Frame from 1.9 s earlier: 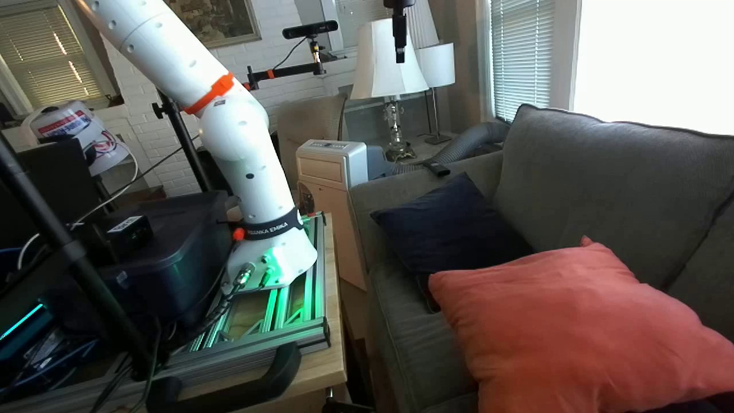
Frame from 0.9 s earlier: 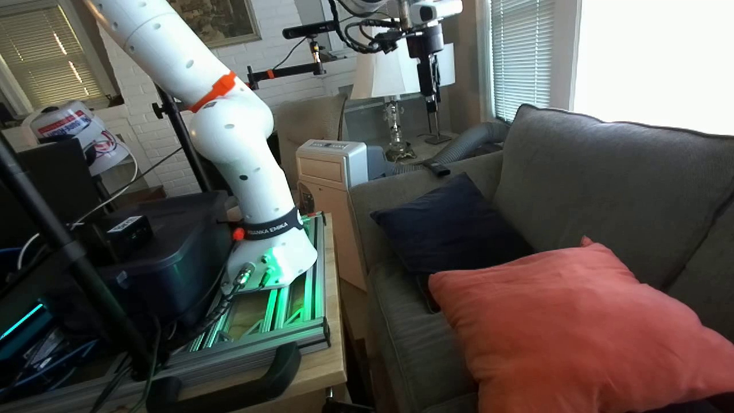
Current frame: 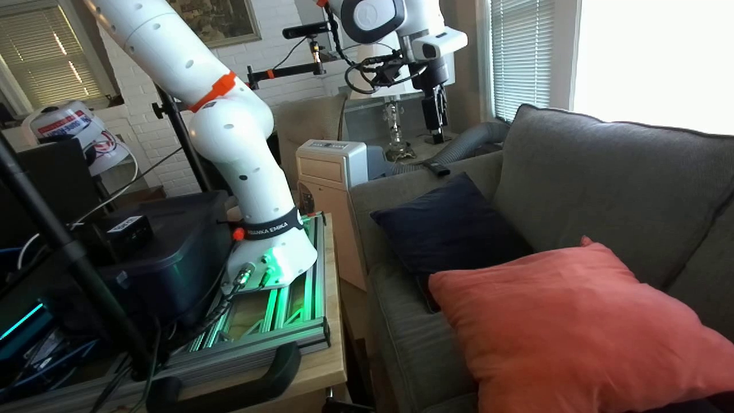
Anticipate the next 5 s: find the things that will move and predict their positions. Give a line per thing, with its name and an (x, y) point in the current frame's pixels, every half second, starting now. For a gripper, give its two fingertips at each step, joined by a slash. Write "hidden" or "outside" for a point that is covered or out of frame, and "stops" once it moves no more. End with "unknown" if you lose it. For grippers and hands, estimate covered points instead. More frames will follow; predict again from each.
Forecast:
orange pillow: (577, 336) (577, 336) (577, 336) (577, 336) (577, 336) (577, 337) (576, 338) (576, 338) (577, 336) (570, 314) (539, 291)
gripper: (440, 143)/(444, 127) (462, 180)/(467, 165) (474, 218)/(472, 198) (498, 247)/(488, 225) (506, 268)/(497, 245) (516, 292)/(505, 269) (526, 290)/(513, 267) (516, 316)/(509, 299) (520, 302)/(519, 299) (516, 263)/(516, 262) (503, 227)/(503, 226)

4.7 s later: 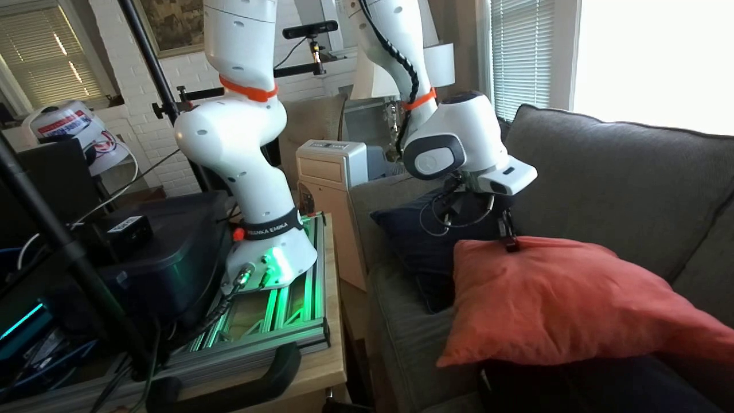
orange pillow: (568, 306) (532, 292) (509, 293) (494, 294) stops
gripper: (514, 250)/(513, 248) (497, 220)/(497, 219) (483, 223)/(481, 218) (482, 226)/(475, 207) (459, 210)/(450, 188) (445, 202)/(433, 182) (445, 202)/(434, 182) (456, 202)/(442, 183) (454, 202)/(435, 186) (450, 196)/(430, 182) (448, 193)/(427, 184)

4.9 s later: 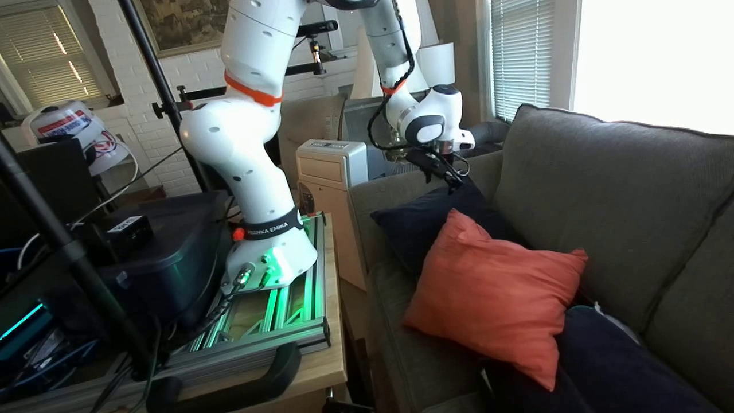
navy blue pillow: (451, 237) (451, 237) (451, 237) (451, 237) (451, 237) (451, 237) (452, 237) (454, 235) (457, 230) (462, 225) (467, 218)
gripper: (450, 193)/(429, 183) (446, 192)/(425, 183) (447, 192)/(427, 185) (440, 191)/(422, 185) (430, 198)/(413, 192) (425, 208)/(411, 203) (421, 211)/(417, 209) (424, 208)/(424, 208) (434, 202)/(433, 201) (447, 192)/(447, 191) (459, 181)/(459, 180)

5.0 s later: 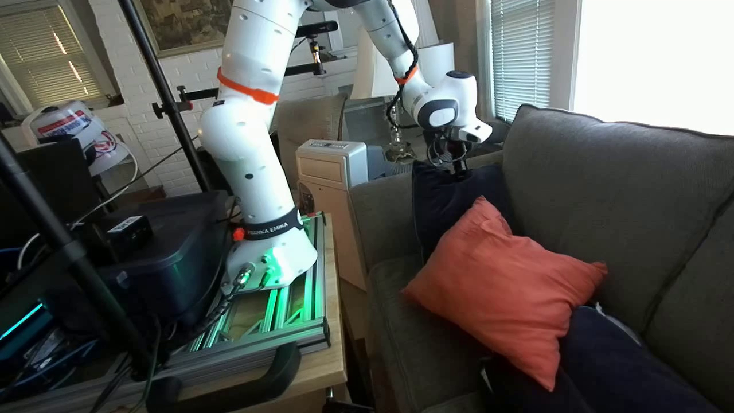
orange pillow: (505, 288) (506, 285) (505, 284) (495, 291) stops
navy blue pillow: (467, 218) (467, 213) (465, 211) (453, 223) (447, 229) stops
gripper: (459, 181)/(459, 180) (465, 171)/(465, 170) (475, 154)/(474, 152) (487, 119)/(486, 118) (471, 146)/(464, 139) (449, 166)/(432, 154) (431, 177)/(412, 168) (423, 189)/(404, 181) (422, 197)/(404, 191) (418, 201)/(409, 199) (420, 202)/(420, 202)

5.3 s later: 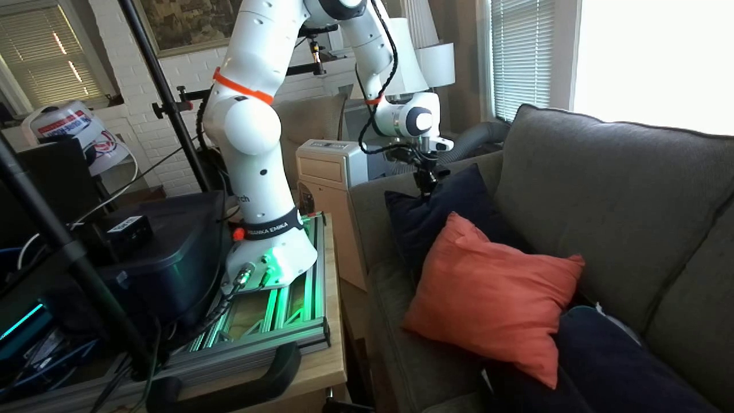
orange pillow: (491, 295) (494, 294) (498, 291) (501, 289) (503, 288) (505, 285) (507, 283) (497, 291) (488, 297) stops
navy blue pillow: (452, 229) (457, 225) (460, 221) (465, 215) (468, 210) (470, 204) (471, 197) (455, 219) (442, 226) stops
gripper: (426, 201)/(425, 200) (436, 190)/(435, 190) (444, 184)/(444, 183) (458, 175)/(457, 174) (467, 168)/(467, 167) (478, 161)/(478, 160) (490, 150)/(490, 149) (515, 108)/(515, 107) (512, 115)/(509, 111) (485, 139)/(474, 128) (460, 164)/(446, 152)

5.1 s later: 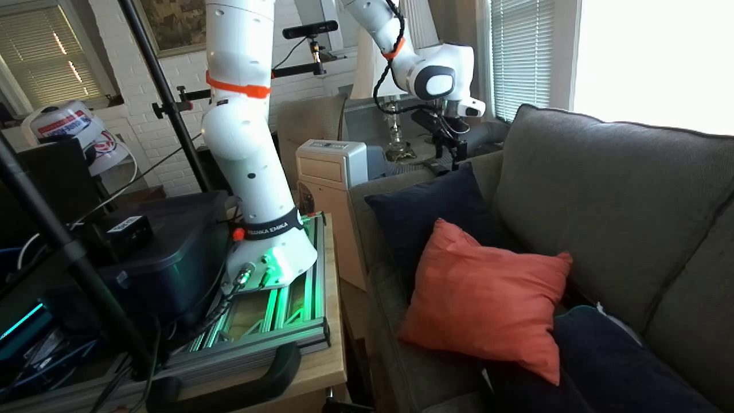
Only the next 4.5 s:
gripper: (455, 169)/(440, 158) (439, 176)/(421, 168) (430, 179)/(413, 173) (430, 178)/(413, 173) (429, 178)/(415, 174) (423, 182)/(413, 178) (420, 189)/(413, 183) (417, 193)/(411, 187) (415, 198)/(410, 195) (418, 201)/(417, 201)

